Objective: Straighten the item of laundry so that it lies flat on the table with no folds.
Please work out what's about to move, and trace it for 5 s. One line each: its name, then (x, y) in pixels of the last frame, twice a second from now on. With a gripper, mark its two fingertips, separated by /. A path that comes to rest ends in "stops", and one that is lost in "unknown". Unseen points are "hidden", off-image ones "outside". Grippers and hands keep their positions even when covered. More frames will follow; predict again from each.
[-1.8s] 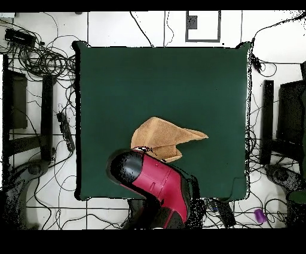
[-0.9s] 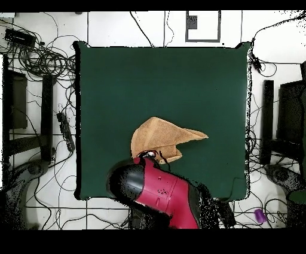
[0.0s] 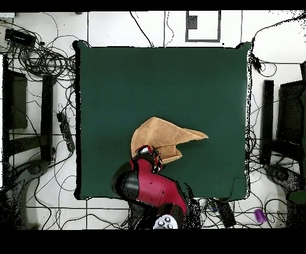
tan towel: (160, 140) (159, 142) (158, 143) (158, 145) (158, 147) (156, 145) (155, 143) (155, 139) (156, 134) (157, 129) (157, 123)
gripper: (161, 151)/(161, 151) (152, 151)/(152, 151) (147, 159)/(147, 159) (142, 161)/(142, 161) (140, 162)/(140, 162) (138, 160)/(138, 160) (135, 156)/(135, 156) (130, 150)/(130, 150) (131, 139)/(131, 139) (130, 125)/(130, 125) (131, 110)/(131, 110)

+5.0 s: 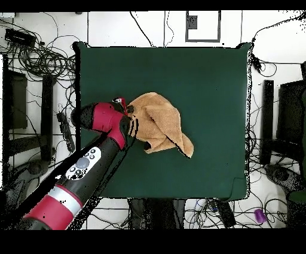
tan towel: (157, 123) (159, 119) (162, 114) (164, 111) (164, 108) stops
gripper: (132, 106)/(132, 106) (137, 91)/(137, 91) (140, 85)/(140, 85) (144, 78)/(144, 78) (146, 75)/(146, 75) (148, 73)/(148, 73) (130, 85)/(130, 85) (143, 94)/(143, 94) (198, 109)/(198, 109) (199, 124)/(199, 124) (180, 128)/(180, 128)

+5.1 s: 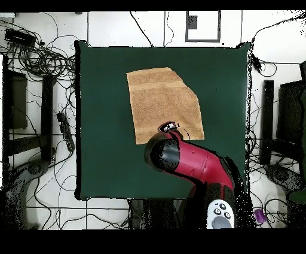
gripper: (180, 128)/(180, 128) (174, 130)/(174, 130) (183, 128)/(183, 128) (193, 125)/(193, 125) (193, 124)/(193, 124) (192, 124)/(192, 124) (186, 125)/(186, 125) (170, 124)/(170, 124) (170, 126)/(170, 126) (160, 133)/(160, 133) (144, 137)/(144, 137)

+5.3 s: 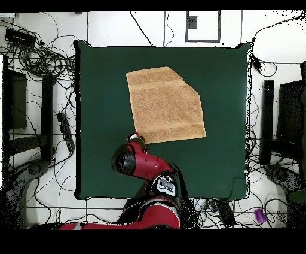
tan towel: (164, 106) (164, 106) (164, 106) (164, 106) (161, 108) (153, 112) stops
gripper: (143, 138)/(143, 138) (143, 137)/(143, 137) (143, 137)/(143, 137) (143, 137)/(143, 137) (134, 137)/(134, 137) (119, 139)/(119, 139) (102, 146)/(102, 146) (107, 156)/(107, 156) (142, 169)/(142, 169) (172, 151)/(172, 151) (198, 129)/(198, 129)

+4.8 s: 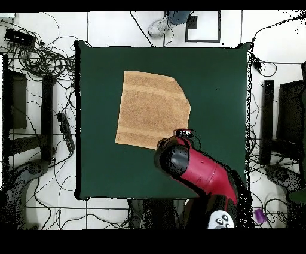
gripper: (190, 137)/(190, 137) (195, 124)/(195, 124) (176, 127)/(176, 127) (170, 135)/(170, 135) (171, 136)/(171, 136) (174, 134)/(174, 134) (173, 132)/(173, 132) (170, 131)/(170, 131) (157, 127)/(157, 127) (148, 130)/(148, 130) (147, 148)/(147, 148)

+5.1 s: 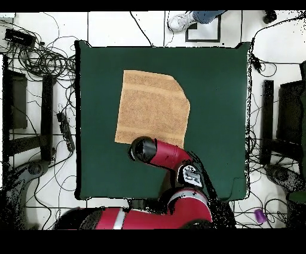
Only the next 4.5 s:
gripper: (148, 151)/(148, 151) (149, 151)/(149, 151) (157, 148)/(157, 148) (176, 135)/(176, 135) (198, 123)/(198, 123) (191, 125)/(191, 125) (178, 125)/(178, 125) (170, 128)/(170, 128) stops

